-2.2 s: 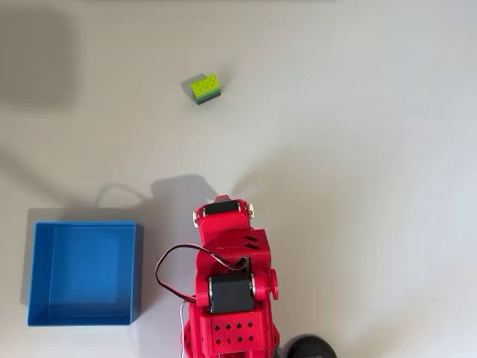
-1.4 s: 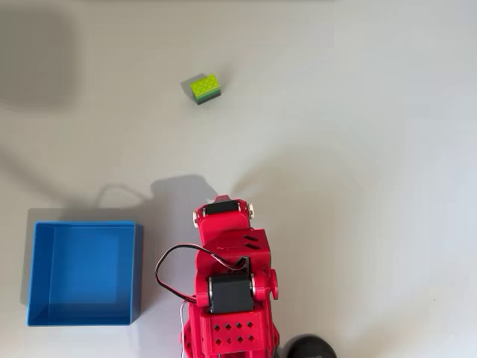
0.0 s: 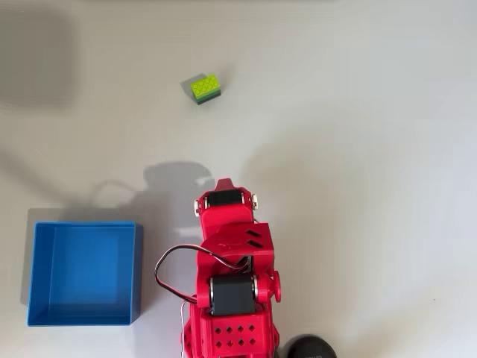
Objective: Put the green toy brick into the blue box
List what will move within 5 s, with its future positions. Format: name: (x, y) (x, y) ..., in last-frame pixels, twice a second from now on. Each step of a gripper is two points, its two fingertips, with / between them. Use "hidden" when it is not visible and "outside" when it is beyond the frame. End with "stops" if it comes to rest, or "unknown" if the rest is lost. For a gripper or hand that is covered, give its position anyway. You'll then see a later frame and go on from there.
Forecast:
red robot gripper: (224, 179)/(225, 187) (223, 155)/(226, 169) (217, 113)/(224, 138) (212, 81)/(221, 115) (205, 71)/(214, 107) (201, 69)/(209, 103) (203, 77)/(209, 100) (201, 82)/(206, 98) (195, 80)/(200, 97) (186, 80)/(192, 97) (145, 127)/(154, 141)

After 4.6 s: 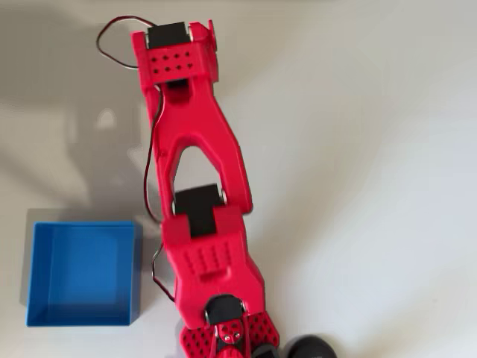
green toy brick: hidden hidden hidden (73, 247) (61, 249) (70, 253) (86, 257) (84, 257) (78, 255) stops
red robot gripper: (180, 82)/(187, 98) (136, 138)/(146, 152) (91, 195)/(106, 205) (67, 237)/(84, 245) (52, 246)/(70, 253) (55, 249)/(80, 257) (63, 253)/(95, 260) (63, 247)/(96, 256) (60, 239)/(93, 250) (110, 194)/(132, 213) (172, 155)/(187, 180)

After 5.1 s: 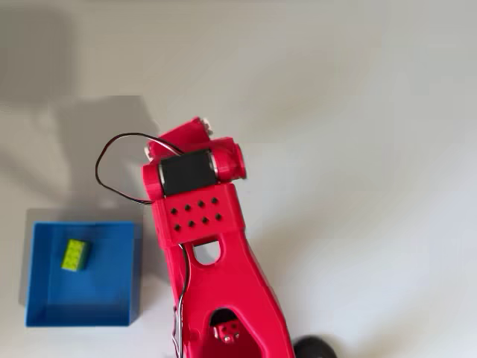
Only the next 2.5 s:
red robot gripper: (185, 148)/(198, 174) (211, 157)/(216, 177) (224, 178)/(227, 190) (228, 186)/(230, 195) stops

